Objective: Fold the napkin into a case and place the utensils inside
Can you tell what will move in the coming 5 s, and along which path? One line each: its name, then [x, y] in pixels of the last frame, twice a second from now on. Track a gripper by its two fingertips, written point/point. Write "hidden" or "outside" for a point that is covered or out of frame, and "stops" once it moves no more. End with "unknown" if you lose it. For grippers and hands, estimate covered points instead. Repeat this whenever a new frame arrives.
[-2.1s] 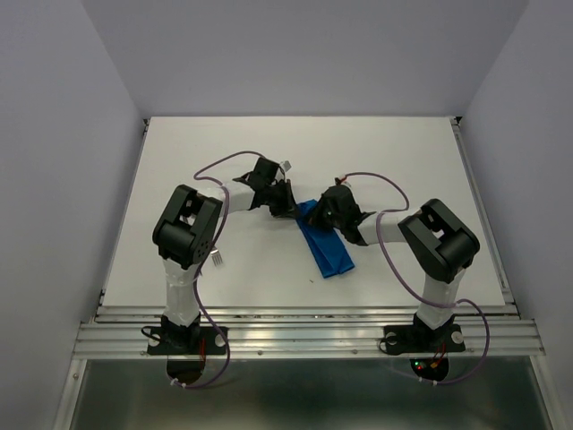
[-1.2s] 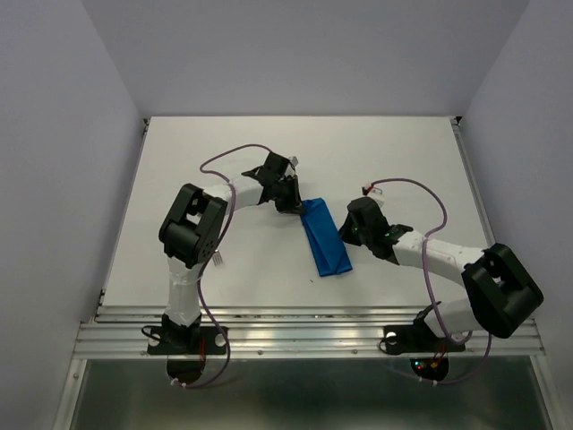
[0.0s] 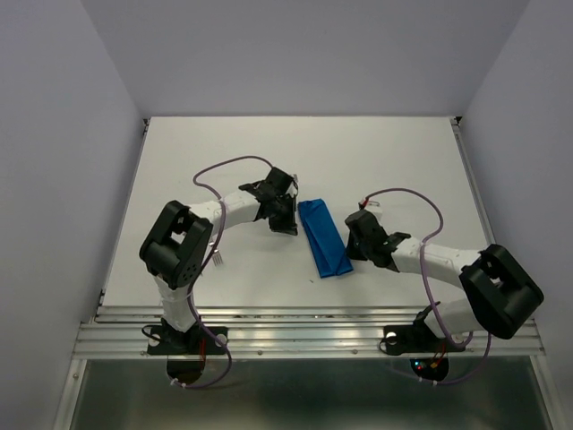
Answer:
robot's left gripper: [297, 233]/[297, 233] [302, 249]/[302, 249] [306, 250]/[306, 250] [305, 251]/[305, 251] [306, 251]/[306, 251] [306, 254]/[306, 254] [307, 254]/[307, 254] [307, 254]/[307, 254] [303, 256]/[303, 256] [299, 263]/[299, 263] [302, 263]/[302, 263]
robot's right gripper: [346, 250]/[347, 250] [348, 252]/[351, 253] [321, 248]/[329, 246] [319, 257]/[326, 255] [320, 260]/[327, 258] [323, 258]/[323, 258] [322, 254]/[322, 254] [314, 252]/[314, 252] [312, 251]/[313, 251] [309, 257]/[318, 255] [309, 255]/[319, 253]

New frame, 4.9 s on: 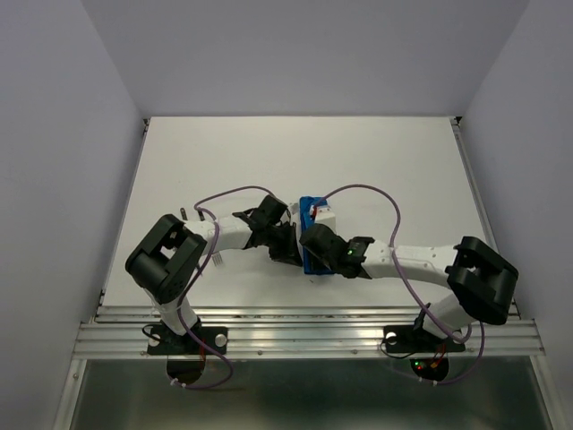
robot's right gripper: [310, 257]/[320, 255] [311, 261]/[320, 258] [318, 264]/[318, 264] [318, 259]/[318, 259] [314, 256]/[314, 256] [314, 256]/[314, 256] [314, 256]/[314, 256] [314, 256]/[314, 256] [310, 255]/[310, 255] stops

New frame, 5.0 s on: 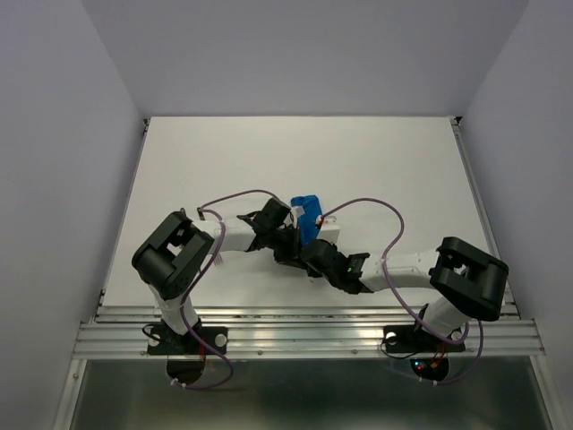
robot's left gripper: [308, 267]/[308, 267] [298, 225]/[298, 225] [307, 227]/[307, 227] [306, 220]/[306, 220] [306, 216]/[306, 216] [309, 223]/[309, 223] [303, 231]/[303, 231] [304, 229]/[304, 229] [292, 202]/[292, 202] [242, 197]/[242, 197] [243, 201]/[243, 201]
robot's right gripper: [309, 260]/[309, 260] [306, 260]/[306, 260] [306, 260]/[306, 260] [305, 261]/[305, 261] [305, 261]/[305, 261] [306, 262]/[306, 262] [304, 262]/[310, 261] [307, 249]/[317, 248] [303, 241]/[315, 239] [291, 245]/[303, 240] [292, 243]/[300, 240]

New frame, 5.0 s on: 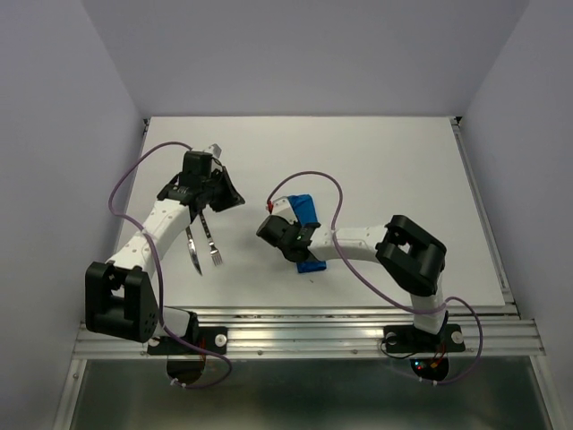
blue napkin: [306, 234] [296, 234] [280, 235] [271, 232] [286, 233] [301, 233] [303, 237] [305, 236] [305, 236] [310, 234] [322, 232]
robot's left gripper: [243, 201]/[243, 201] [239, 201]/[239, 201] [218, 198]/[218, 198] [214, 198]/[214, 198] [216, 201]/[216, 201] [217, 202]/[217, 202] [222, 202]/[222, 202] [262, 210]/[262, 210] [288, 199]/[288, 199] [298, 201]/[298, 201] [313, 202]/[313, 202]
robot's right gripper: [292, 243]/[299, 240] [292, 241]/[292, 241] [272, 239]/[272, 239] [266, 235]/[266, 235] [290, 235]/[290, 235] [306, 235]/[306, 235] [310, 244]/[310, 244] [313, 241]/[313, 241] [312, 241]/[312, 241] [313, 240]/[313, 240] [319, 233]/[330, 239]

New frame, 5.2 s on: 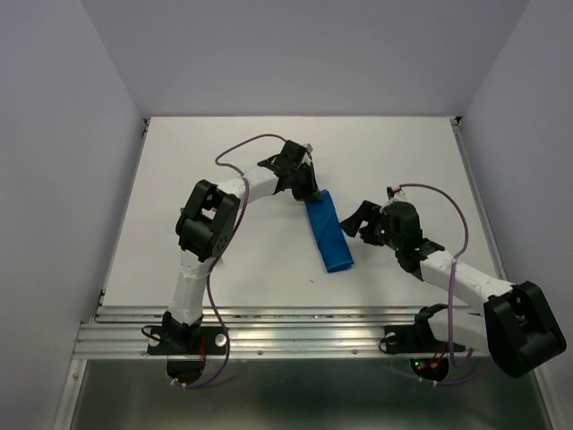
metal fork: [209, 236] [209, 236] [209, 236] [209, 236] [209, 236] [239, 234] [272, 229] [280, 228] [279, 229] [293, 235] [334, 246]
robot's left gripper: [322, 199]/[322, 199] [320, 197]/[320, 197] [254, 177]/[254, 177] [206, 201]/[209, 200] [198, 236]/[209, 229] [229, 231]/[233, 229] [265, 232]/[279, 224] [198, 207]/[213, 197] [193, 212]/[209, 203] [210, 212]/[224, 205] [287, 196]/[299, 193]
robot's right gripper: [340, 224]/[357, 229] [342, 239]/[342, 239] [344, 250]/[344, 250] [334, 231]/[334, 231] [332, 217]/[339, 217] [333, 215]/[341, 215] [323, 216]/[334, 215] [281, 225]/[296, 220] [271, 229]/[280, 225] [285, 222]/[285, 222] [339, 230]/[339, 230]

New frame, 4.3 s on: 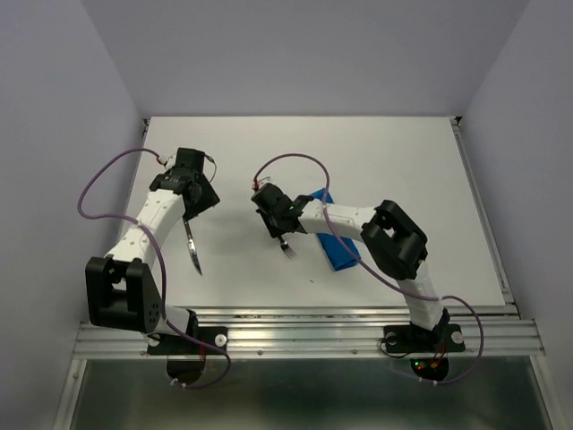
metal fork: [277, 231] [318, 242] [351, 251] [352, 254] [349, 253] [345, 247] [342, 240] [339, 229] [338, 224] stops
robot's left gripper: [197, 213]/[213, 204] [257, 198]/[269, 194] [308, 202]/[319, 200] [310, 208]/[321, 207] [309, 202]/[320, 201] [303, 182]/[314, 180] [304, 190]/[314, 188] [306, 190]/[316, 189] stops
robot's right gripper: [276, 228]/[276, 228] [319, 209]/[319, 209] [350, 244]/[350, 244] [353, 250]/[353, 250] [351, 251]/[351, 251] [345, 244]/[345, 244] [343, 236]/[343, 236] [342, 227]/[342, 227] [340, 225]/[340, 225] [339, 223]/[341, 222] [341, 227]/[345, 226]

